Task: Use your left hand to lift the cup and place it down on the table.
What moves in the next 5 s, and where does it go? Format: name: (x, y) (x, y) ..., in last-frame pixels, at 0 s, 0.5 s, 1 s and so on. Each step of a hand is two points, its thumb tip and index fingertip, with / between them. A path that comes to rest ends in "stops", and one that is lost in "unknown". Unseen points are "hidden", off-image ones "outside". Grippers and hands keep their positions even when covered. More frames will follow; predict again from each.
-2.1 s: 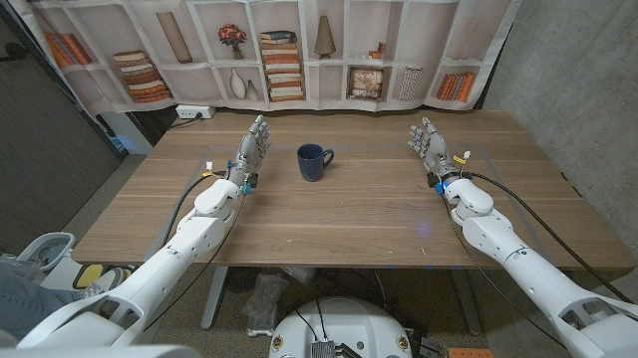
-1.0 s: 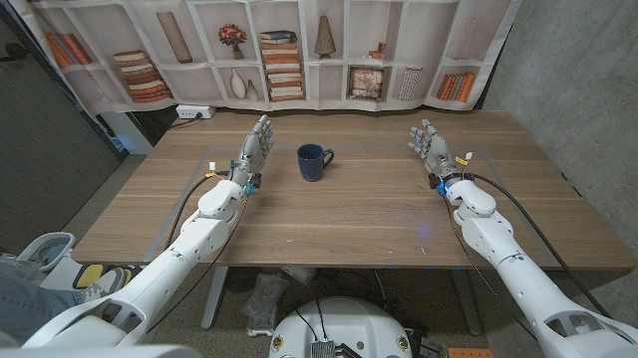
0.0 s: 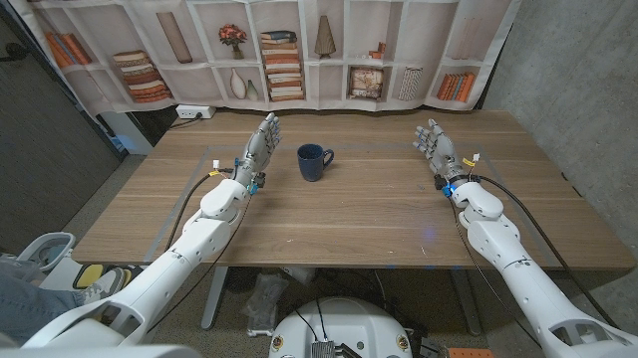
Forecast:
left robot hand: (272, 113)/(277, 118) (273, 114)/(277, 118) (278, 116)/(279, 118) (284, 121)/(279, 116) (290, 125)/(277, 114) (294, 129)/(277, 114) (296, 130)/(278, 114) (298, 132)/(279, 115) (302, 135)/(281, 116) (306, 137)/(283, 116) (310, 139)/(286, 117)

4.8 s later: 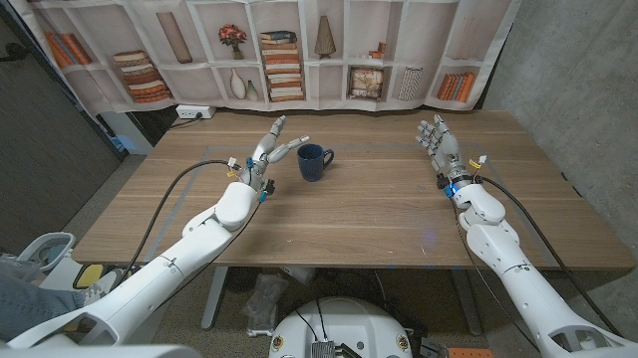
left robot hand: (309, 138)/(285, 116) (313, 140)/(287, 118) (316, 143)/(290, 119) (319, 147)/(291, 123) (320, 151)/(292, 127) (321, 154)/(293, 130) (321, 156)/(293, 133) (323, 157)/(295, 135) (325, 157)/(298, 136) (328, 157)/(300, 136) (329, 157)/(303, 136)

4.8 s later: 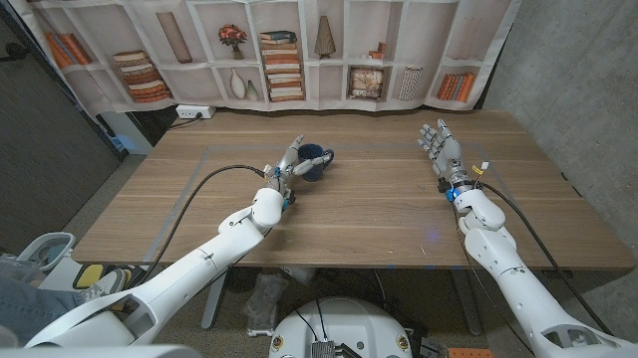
left robot hand: (329, 157)/(302, 136) (330, 157)/(305, 137) (331, 157)/(307, 137) (331, 158)/(310, 138) (331, 159)/(312, 138) (331, 160)/(315, 139) (331, 158)/(316, 138) (331, 156)/(317, 137) (331, 154)/(318, 136) (331, 152)/(317, 132) (330, 150)/(317, 130)

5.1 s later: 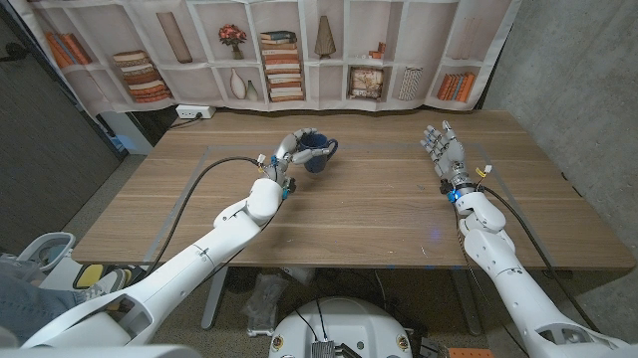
dark blue mug: (315, 152) (315, 149) (313, 148) (311, 146) (310, 144) (310, 143) (307, 144) (304, 145) (300, 146) (294, 147) (288, 147)
left robot hand: (330, 150)/(317, 129) (329, 148)/(316, 126) (327, 147)/(315, 124) (325, 145)/(313, 122) (324, 143)/(312, 120) (323, 142)/(311, 118) (321, 144)/(309, 120) (318, 145)/(305, 121) (314, 146)/(301, 122) (308, 146)/(295, 123) (302, 146)/(288, 123)

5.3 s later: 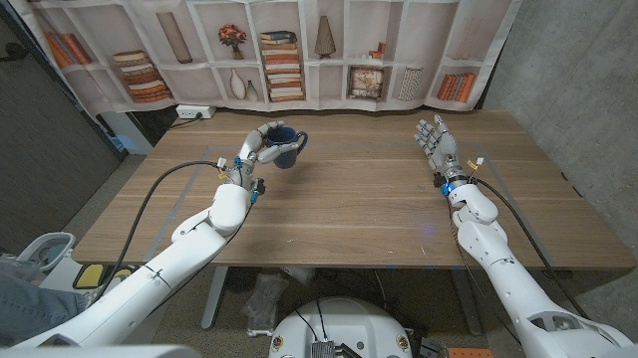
dark blue mug: (284, 147) (278, 146) (270, 146) (265, 146) (260, 146) (256, 145) (248, 144) (242, 143) (236, 142) (228, 143) (224, 144)
left robot hand: (298, 145)/(284, 122) (292, 144)/(277, 122) (284, 143)/(269, 122) (279, 143)/(264, 122) (274, 142)/(258, 122) (270, 141)/(254, 122) (262, 139)/(245, 121) (255, 138)/(238, 120) (248, 137)/(231, 120) (241, 138)/(224, 120) (236, 137)/(219, 120)

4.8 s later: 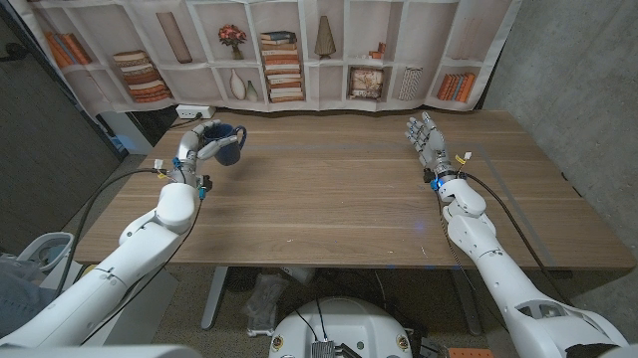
left robot hand: (237, 138)/(220, 120) (234, 136)/(217, 120) (235, 137)/(218, 122) (234, 138)/(218, 123) (233, 139)/(217, 124) (233, 142)/(218, 126) (235, 143)/(219, 128) (236, 143)/(220, 127) (237, 145)/(220, 130) (237, 146)/(220, 133) (237, 149)/(220, 136)

